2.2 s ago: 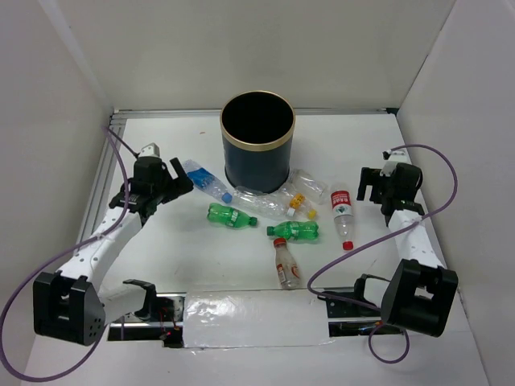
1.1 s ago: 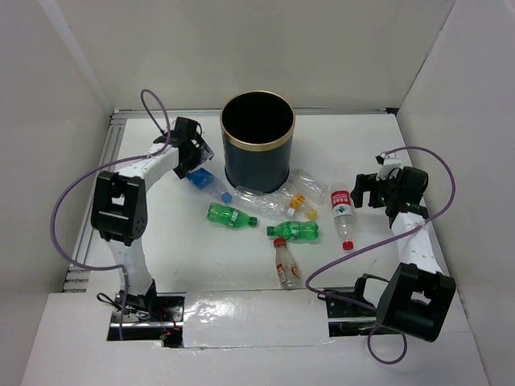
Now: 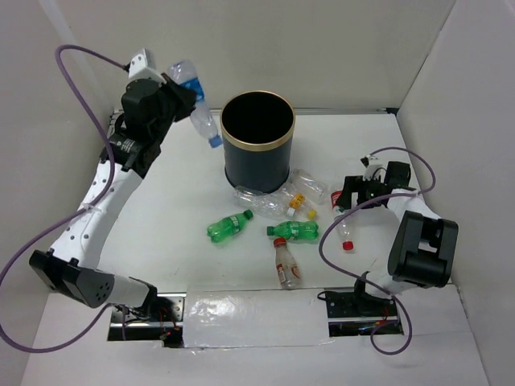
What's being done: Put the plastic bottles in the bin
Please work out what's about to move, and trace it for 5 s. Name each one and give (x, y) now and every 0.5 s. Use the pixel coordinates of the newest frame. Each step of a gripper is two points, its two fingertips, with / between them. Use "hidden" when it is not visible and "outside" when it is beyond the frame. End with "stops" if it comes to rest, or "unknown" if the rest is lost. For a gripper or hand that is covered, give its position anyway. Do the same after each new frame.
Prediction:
blue-label clear bottle: (196, 102) (253, 122) (268, 132) (273, 135) (273, 131) stops
large red-label bottle: (342, 215) (346, 215) (328, 137) (290, 85) (249, 124) hidden hidden hidden hidden hidden hidden
green bottle: (229, 227) (229, 227) (229, 227) (229, 227) (232, 232) (241, 193) (251, 135) hidden hidden (257, 138) (256, 137)
short clear capless bottle: (309, 186) (309, 186) (309, 186) (309, 186) (309, 186) (308, 185) (307, 185) (304, 181) (297, 135) (277, 101) (253, 122)
robot's left gripper: (195, 93)/(195, 93) (245, 98)/(268, 93) (217, 113)/(243, 120) (220, 199)/(241, 214) (227, 225)/(244, 243) (245, 199)/(258, 213) (246, 84)/(266, 89) (243, 113)/(270, 120) (248, 208)/(270, 213) (268, 247)/(292, 244) (280, 255)/(292, 254)
robot's right gripper: (336, 202)/(357, 201) (333, 206)/(349, 205) (341, 163)/(351, 159) (264, 67)/(269, 53) (246, 90)/(257, 73) (322, 156)/(332, 144) (306, 194)/(319, 182) (303, 191)/(314, 182) (332, 157)/(342, 147) (274, 114)/(281, 99) (278, 119)/(294, 99)

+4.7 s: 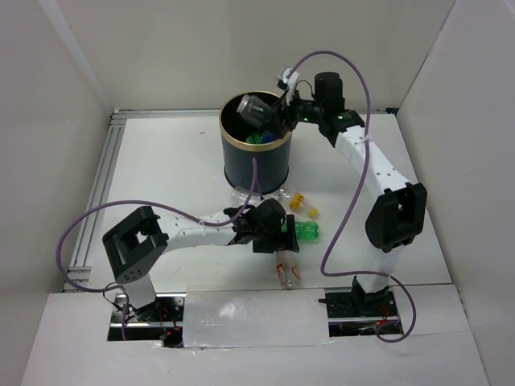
green bottle: (294, 231) (294, 231) (294, 231) (295, 230) (305, 216) (284, 165) (256, 122) (255, 133) stops
short clear capless bottle: (259, 113) (250, 127) hidden hidden (253, 125) hidden hidden (253, 122) (253, 121) hidden hidden
small red-capped bottle: (286, 265) (283, 265) (269, 133) (250, 130) (243, 127) (241, 128) (241, 130) (241, 133) (242, 137) hidden hidden
white-capped clear bottle: (260, 204) (260, 204) (260, 204) (260, 204) (261, 204) (262, 205) (263, 205) (261, 211) (255, 185) (253, 139) (252, 117)
yellow-capped orange-label bottle: (297, 201) (297, 201) (297, 201) (297, 201) (297, 201) (297, 201) (297, 200) (302, 197) (312, 189) (317, 179) (323, 171)
robot's left gripper: (273, 251)/(297, 249) (277, 254)/(288, 254) (258, 119)/(272, 119) (229, 114)/(256, 114) (225, 162)/(242, 158) (233, 215)/(250, 198) (248, 220)/(262, 200) (262, 208)/(266, 201) (250, 194)/(258, 189) (243, 104)/(253, 98) (227, 118)/(254, 111)
robot's right gripper: (261, 126)/(271, 106) (303, 126)/(320, 109) (313, 222)/(318, 201) (296, 241)/(295, 215) (303, 238)/(303, 225) (313, 163)/(318, 145) (253, 132)/(258, 103) (308, 167)/(324, 143) (305, 200)/(318, 184) (308, 191)/(323, 179) (315, 186)/(324, 170)

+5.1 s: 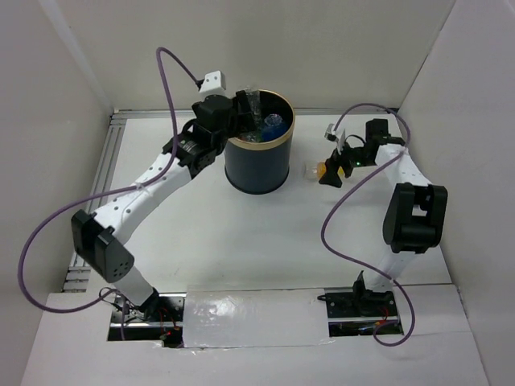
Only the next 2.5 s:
yellow-capped orange-label bottle: (324, 170) (324, 167) (324, 169) (324, 162) (271, 121) (258, 119)
robot's left gripper: (225, 120)/(253, 113) (209, 170)/(238, 172) (202, 200)/(229, 199) (213, 225)/(239, 224) (218, 230)/(243, 230) (217, 227)/(242, 227)
robot's right gripper: (318, 182)/(327, 163) (318, 167)/(324, 148) (321, 187)/(322, 166) (320, 174)/(321, 160) (259, 92)/(263, 68) (248, 123)/(254, 97)

